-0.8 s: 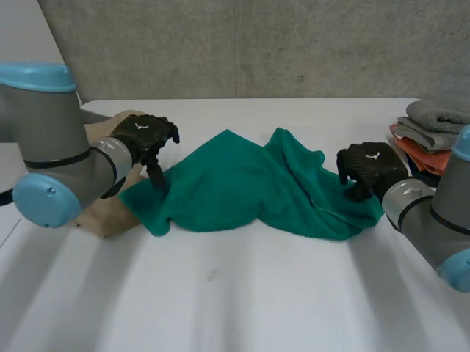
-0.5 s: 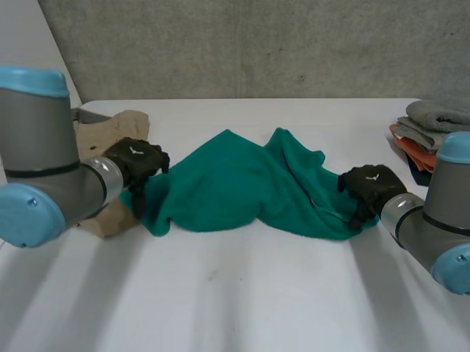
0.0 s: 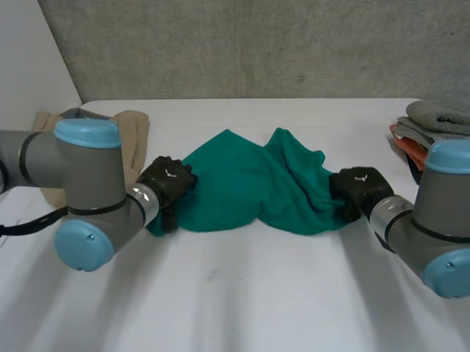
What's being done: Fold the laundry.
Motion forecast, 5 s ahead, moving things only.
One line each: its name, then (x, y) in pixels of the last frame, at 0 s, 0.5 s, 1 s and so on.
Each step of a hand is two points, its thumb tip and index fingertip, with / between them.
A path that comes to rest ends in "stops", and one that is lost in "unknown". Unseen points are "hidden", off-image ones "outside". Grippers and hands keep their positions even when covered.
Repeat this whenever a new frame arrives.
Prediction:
green towel: (250, 188) (284, 151) (276, 168) (255, 192) (251, 183) (252, 186) (260, 182) (264, 179) (262, 180) stops
tan shorts: (101, 172) (101, 172) (101, 172) (101, 172) (101, 172) (101, 172) (101, 172) (101, 172) (101, 172) (82, 159) (68, 164)
left robot hand: (170, 229)/(192, 187) (163, 154)/(177, 131) (172, 149)/(181, 132) (192, 155)/(197, 137) (190, 142)/(195, 124) (176, 155)/(180, 141) (181, 158)/(190, 137) (185, 193)/(198, 152) (133, 193)/(151, 141) (76, 188)/(86, 154) (55, 177)/(67, 136)
right robot hand: (343, 216)/(334, 197) (399, 92)/(389, 72) (364, 75)/(358, 30) (312, 162)/(305, 94) (337, 216)/(325, 170) (366, 168)/(358, 153) (372, 167)/(361, 154) (367, 189)/(357, 172) (366, 203)/(357, 182) (364, 208)/(353, 187) (363, 195)/(351, 175)

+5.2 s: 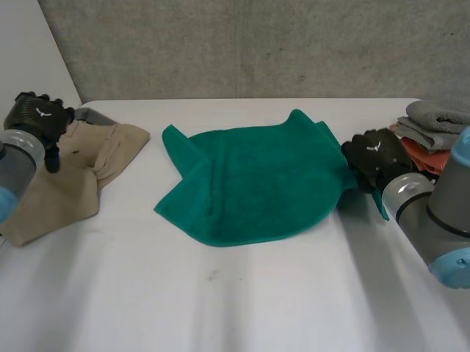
green towel: (260, 180) (264, 155) (246, 172) (228, 189) (228, 192) (234, 191) (184, 181) (202, 66) (235, 169) (235, 171) (228, 110)
left robot hand: (53, 169)/(70, 119) (155, 234)/(170, 177) (132, 195)/(143, 158) (108, 155)/(116, 140) (105, 145)/(113, 133) (107, 143)/(116, 128) (81, 138)/(94, 117) (70, 41)/(73, 26) (109, 188)/(117, 176) (111, 208)/(115, 193) (50, 31)/(50, 15)
right robot hand: (363, 186)/(351, 166) (317, 88)/(303, 71) (335, 122)/(322, 106) (353, 157)/(341, 142) (328, 163)/(311, 135) (292, 161)/(267, 118) (264, 167)/(251, 153) (352, 4)/(348, 0) (342, 187)/(333, 170) (344, 186)/(334, 169) (439, 54)/(430, 36)

